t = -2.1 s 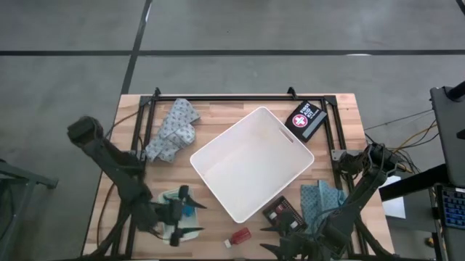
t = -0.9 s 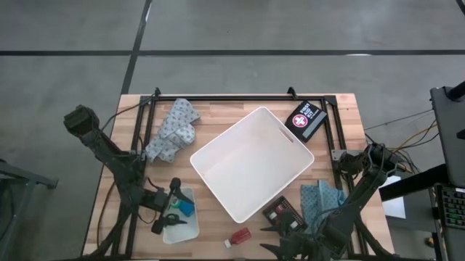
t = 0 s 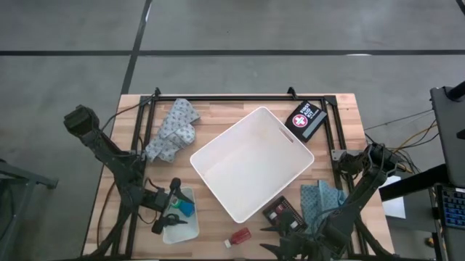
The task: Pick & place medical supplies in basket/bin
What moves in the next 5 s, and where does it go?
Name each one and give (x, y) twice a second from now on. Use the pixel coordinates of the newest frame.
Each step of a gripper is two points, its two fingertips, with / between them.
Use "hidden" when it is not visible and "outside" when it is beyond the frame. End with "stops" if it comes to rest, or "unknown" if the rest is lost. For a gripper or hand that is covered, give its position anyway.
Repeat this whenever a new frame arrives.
robot's left gripper: (194, 205)/(187, 224) (194, 204)/(188, 222) (192, 198)/(186, 215) stops
robot's right gripper: (260, 243)/(260, 230) (260, 243)/(260, 230) (260, 243)/(260, 230) (260, 243)/(260, 230) (259, 242)/(260, 229) (257, 244)/(258, 231) (250, 248)/(252, 233) (245, 248)/(249, 228) (242, 245)/(246, 227) stops

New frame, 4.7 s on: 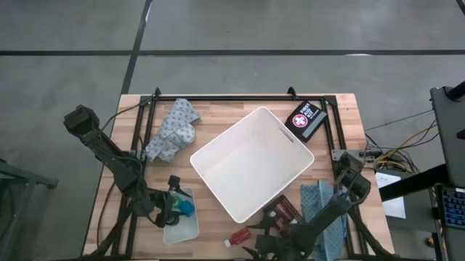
red bottle with white cap: (238, 237) (238, 237) (238, 237) (238, 237) (238, 238) (237, 241) (237, 241) (237, 240) (238, 239) (238, 240) (247, 244)
robot's right gripper: (242, 246)/(246, 227) (240, 246)/(244, 227) (240, 247)/(243, 229) (236, 250)/(239, 231) (236, 247)/(238, 229) (237, 250)/(238, 232) (237, 248)/(239, 231) (237, 248)/(239, 231) (237, 244)/(239, 234) (237, 243)/(238, 233) (244, 248)/(245, 238)

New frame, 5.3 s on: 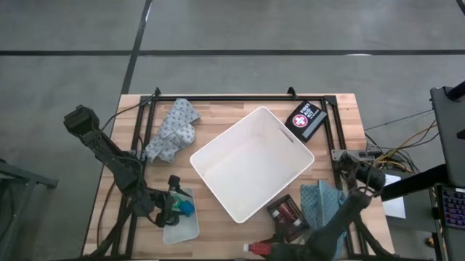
red bottle with white cap: (259, 249) (283, 235) (290, 221) (288, 218) stops
robot's right gripper: (259, 254)/(260, 243) (286, 239)/(290, 230) (291, 225)/(297, 218) (288, 220)/(295, 213) (286, 223)/(295, 214) (286, 223)/(295, 214) (283, 223)/(291, 214) (276, 231)/(282, 218) (268, 234)/(273, 221) (259, 253)/(262, 237) outside/(250, 251)

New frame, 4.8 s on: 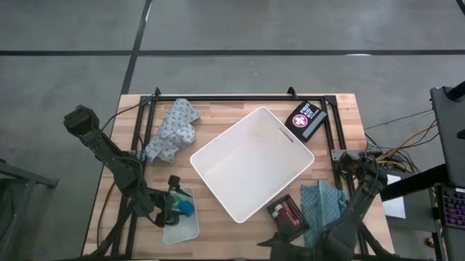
robot's right gripper: outside/(258, 245) outside/(229, 258) (248, 251)/(243, 235) (294, 217)/(297, 204) (307, 219)/(311, 206) (303, 199)/(303, 184) (304, 190)/(302, 178) (312, 183)/(314, 178) (324, 190)/(332, 185) (327, 201)/(340, 195) (326, 208)/(344, 204)

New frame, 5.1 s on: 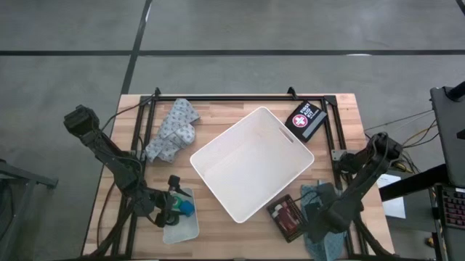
robot's right gripper: (325, 208)/(344, 205) (324, 208)/(344, 206) (322, 208)/(341, 207) (319, 209)/(338, 209) (320, 211)/(338, 211) (320, 210)/(339, 211) (320, 216)/(339, 214) (319, 228)/(338, 223) (321, 234)/(340, 229) stops

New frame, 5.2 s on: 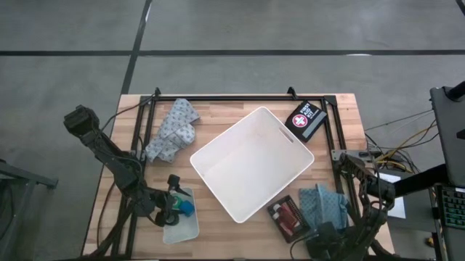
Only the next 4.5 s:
blue patterned cloth: (323, 221) (323, 222) (323, 222) (323, 220) (323, 224) (323, 229) (325, 236) (325, 241) (318, 245) (297, 246)
robot's right gripper: (319, 237)/(336, 232) (323, 236)/(331, 234) (325, 235)/(329, 234) (328, 231)/(333, 230) (327, 235)/(332, 234) (330, 249)/(335, 247) outside/(337, 260) outside outside outside

